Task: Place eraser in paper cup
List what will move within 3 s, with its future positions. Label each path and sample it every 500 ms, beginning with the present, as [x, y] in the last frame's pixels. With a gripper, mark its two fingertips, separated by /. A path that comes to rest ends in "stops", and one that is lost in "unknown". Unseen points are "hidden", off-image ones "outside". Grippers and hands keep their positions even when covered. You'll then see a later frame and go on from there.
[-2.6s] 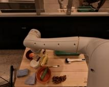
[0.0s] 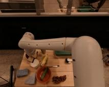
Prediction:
black and white eraser: [31, 60] [31, 61] [31, 61] [32, 62] [33, 63] [32, 63] [33, 64]
robot's right gripper: [32, 57]/[31, 57] [32, 58]/[31, 58] [32, 59]/[31, 59] [33, 60]/[32, 60] [37, 62]/[29, 61] [39, 62]/[27, 60] [39, 62]/[26, 61]

